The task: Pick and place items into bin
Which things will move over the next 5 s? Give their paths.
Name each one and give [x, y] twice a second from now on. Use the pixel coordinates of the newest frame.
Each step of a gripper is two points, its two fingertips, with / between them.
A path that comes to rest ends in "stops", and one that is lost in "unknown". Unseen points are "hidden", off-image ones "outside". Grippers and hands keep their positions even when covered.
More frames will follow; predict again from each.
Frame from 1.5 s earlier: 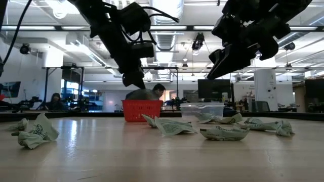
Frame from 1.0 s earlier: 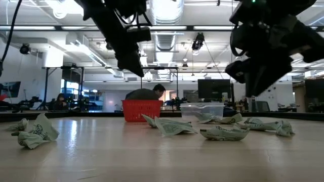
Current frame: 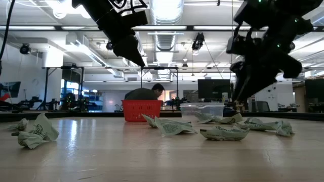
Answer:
crumpled green paper wrapper: [228, 119] [227, 119] [226, 119] [223, 119] [221, 101] [211, 81] [206, 92] [204, 110] [204, 113] stops
robot's right gripper: [239, 102]/[234, 101] [240, 119]/[234, 116] [237, 124]/[234, 122] [235, 121]/[235, 121] [236, 105]/[236, 105] [221, 79]/[221, 79] [211, 86]/[211, 86] [210, 87]/[209, 85] [230, 93]/[224, 93] [209, 101]/[204, 100] [203, 112]/[201, 110]

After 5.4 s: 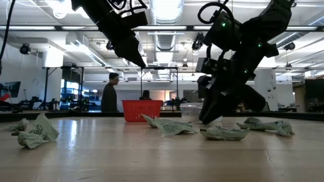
crumpled green paper wrapper: [203, 119] [205, 120] [228, 122] [231, 123] [234, 124] [234, 124] [233, 123] [233, 123] [232, 122] [223, 108] [208, 89]
robot's right gripper: [204, 122]/[202, 120] [209, 125]/[207, 123] [238, 126]/[234, 125] [232, 111]/[226, 109] [231, 113]/[222, 111] [233, 117]/[225, 115] [234, 127]/[225, 124] [233, 127]/[227, 125] [230, 122]/[229, 122] [225, 114]/[225, 114] [205, 86]/[205, 86]

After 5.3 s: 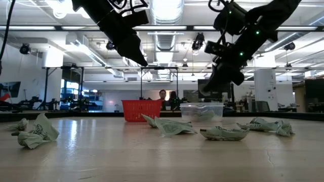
crumpled green paper wrapper: [205, 90] [204, 111] stops
crumpled green paper wrapper: [18, 125] [18, 125] [18, 125] [18, 125] [18, 125] [18, 125] [18, 125] [25, 118] [105, 80] [137, 77] [143, 86]
robot's left gripper: [143, 62]/[144, 63] [140, 67]/[140, 68] [82, 82]/[80, 81] [41, 86]/[35, 85] [32, 108]/[25, 108] [28, 116]/[21, 117] [25, 118]/[20, 119] [32, 113]/[31, 113] [117, 65]/[117, 65] [143, 73]/[143, 73] [143, 88]/[143, 88]
robot's right gripper: [205, 91]/[205, 90] [201, 89]/[201, 86] [200, 88]/[199, 87] [200, 87]/[198, 86] [200, 85]/[197, 85] stops

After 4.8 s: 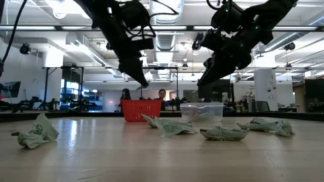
crumpled green paper wrapper: [259, 122] [259, 122] [259, 122] [259, 122] [259, 122] [258, 122] [258, 122] [245, 113] [220, 97] [205, 97] [204, 110]
robot's left gripper: [143, 82]/[143, 82] [143, 88]/[143, 89] stops
robot's right gripper: [201, 85]/[198, 86] [205, 80]/[201, 84] [247, 95]/[239, 99] [261, 103]/[250, 104] [261, 111]/[251, 112] [265, 120]/[256, 121] [260, 123]/[257, 123] [251, 116]/[251, 116] [215, 91]/[215, 91] [206, 90]/[206, 90] [204, 91]/[203, 89]

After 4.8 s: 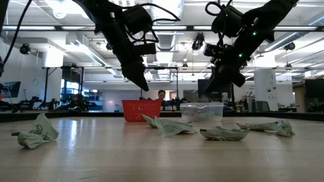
crumpled green paper wrapper: [151, 121] [151, 121] [151, 121] [151, 121] [151, 121] [152, 122] [153, 121] [154, 121] [154, 117] [149, 90] [145, 79]
robot's left gripper: [144, 86]/[145, 88] [141, 84]/[140, 85] [127, 65]/[125, 65] [142, 91]/[137, 94] [148, 107]/[143, 111] [146, 117]/[141, 121] [148, 115]/[144, 120] [152, 113]/[148, 117] [150, 115]/[150, 115] [147, 97]/[147, 97] [144, 70]/[144, 70]
robot's right gripper: [206, 93]/[206, 92] [204, 92]/[203, 89] [204, 92]/[202, 91] [213, 91]/[209, 92] [215, 92]/[211, 93] stops

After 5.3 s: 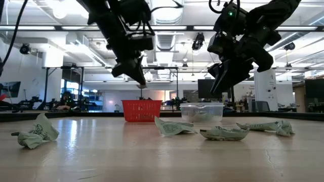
flattened green paper wrapper: [178, 124] [178, 124] [178, 124] [178, 124] [178, 124] [178, 124] [178, 124] [177, 123] [175, 122] [172, 114] [194, 82]
robot's left gripper: [142, 81]/[142, 81] [140, 86]/[140, 86] [142, 81]/[141, 84] [139, 52]/[139, 55] [131, 48]/[131, 51] [129, 51]/[129, 54] [129, 51]/[129, 53] [129, 51]/[129, 53] [129, 51]/[129, 54] stops
robot's right gripper: [215, 94]/[212, 94] [215, 94]/[212, 94] [209, 80]/[205, 83] [204, 79]/[198, 81] [187, 104]/[180, 106] [188, 114]/[183, 116] [189, 125]/[185, 124] [188, 127]/[185, 126] [187, 125]/[186, 124] [182, 116]/[181, 116] [202, 85]/[202, 85]

